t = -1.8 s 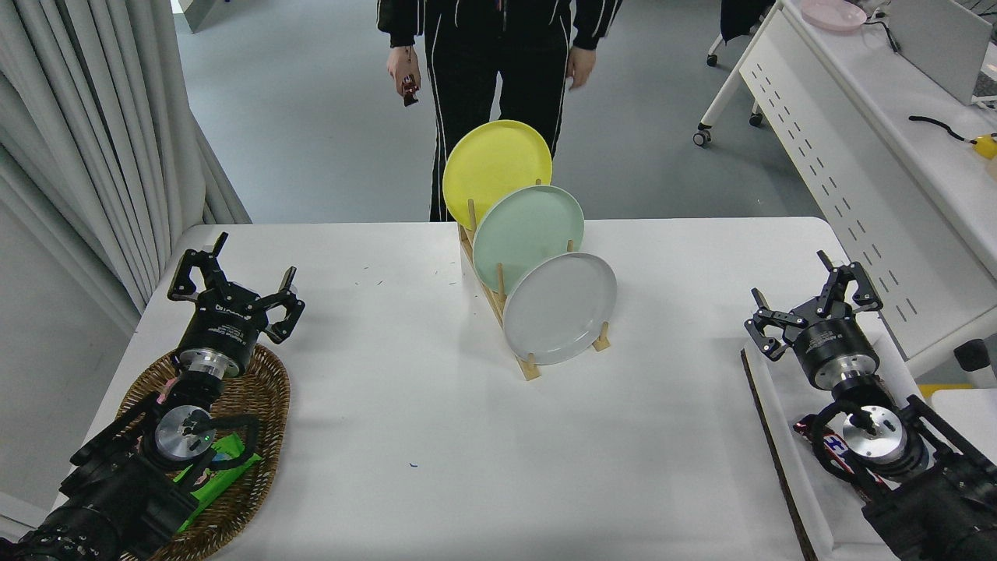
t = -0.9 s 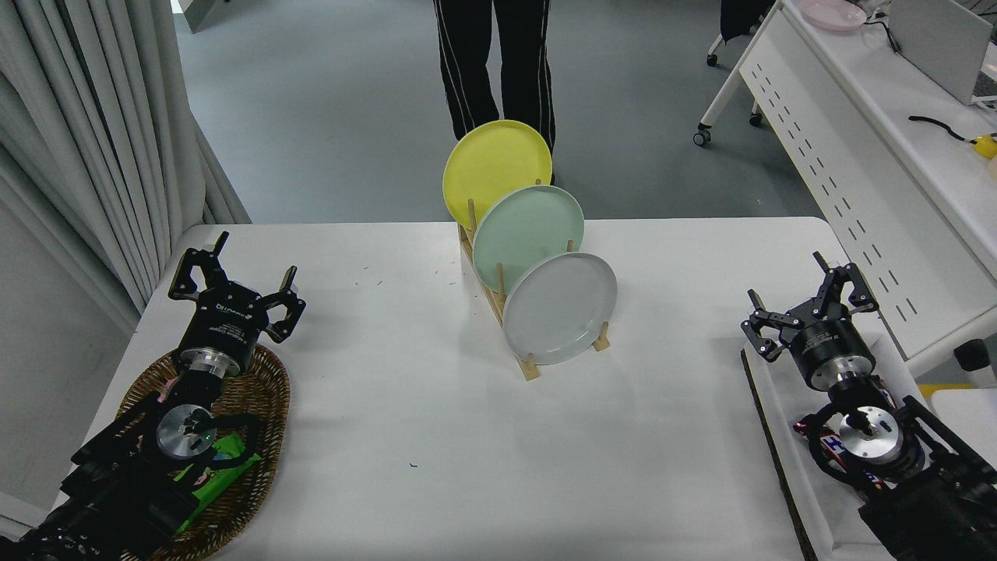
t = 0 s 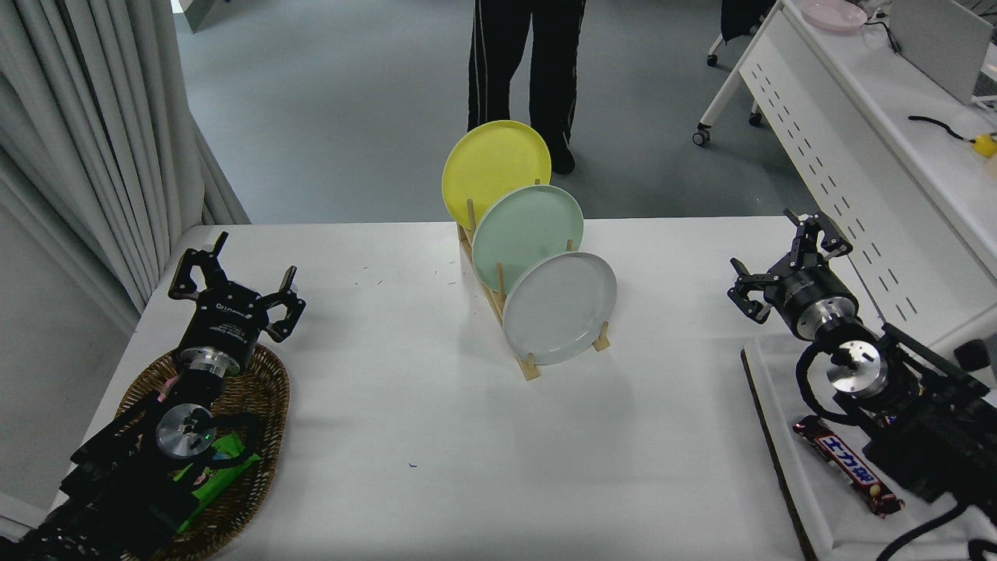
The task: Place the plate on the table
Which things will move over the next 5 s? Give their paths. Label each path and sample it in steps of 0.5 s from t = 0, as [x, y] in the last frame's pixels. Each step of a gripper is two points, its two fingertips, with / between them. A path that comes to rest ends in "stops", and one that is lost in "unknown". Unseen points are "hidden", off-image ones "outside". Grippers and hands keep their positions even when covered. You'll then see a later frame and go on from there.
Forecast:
right gripper: [732, 260]/[785, 210] [708, 246]/[739, 184] [689, 259]/[705, 191] [656, 271]/[658, 199] [605, 276]/[597, 205] [563, 273]/[556, 203] [562, 262]/[560, 212] [562, 258]/[561, 222] [561, 257]/[561, 233] [562, 257]/[562, 240] [564, 255]/[564, 242]

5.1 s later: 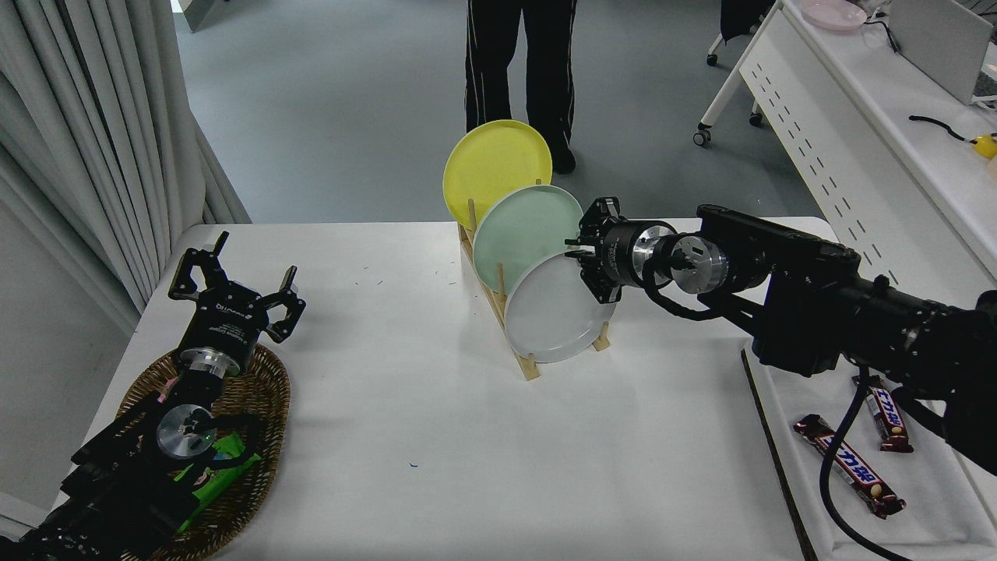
grey plate: [561, 307] [559, 312] [543, 277] [530, 257] [523, 352] [535, 400] [523, 429] [496, 442] [488, 460] [491, 469] [494, 472]
right gripper: [564, 254]/[564, 242] [562, 257]/[562, 251] [553, 214]/[553, 208] [547, 190]/[547, 183] [558, 293]/[555, 288] [578, 353]/[574, 347] [574, 392]/[570, 385] [550, 412]/[545, 406] [543, 430]/[538, 424] [545, 440]/[540, 433] [545, 444]/[541, 437]

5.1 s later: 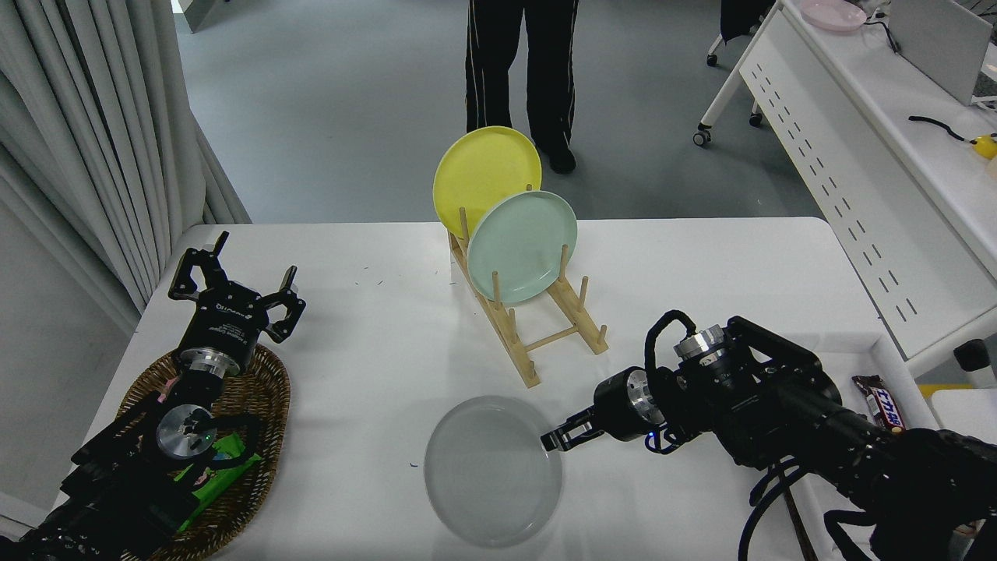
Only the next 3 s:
right gripper: [545, 444]/[541, 438] [538, 452]/[533, 444] [517, 448]/[522, 436] [526, 418]/[546, 359] [604, 276]/[650, 217] [690, 260]/[746, 206] [726, 271]/[785, 223]

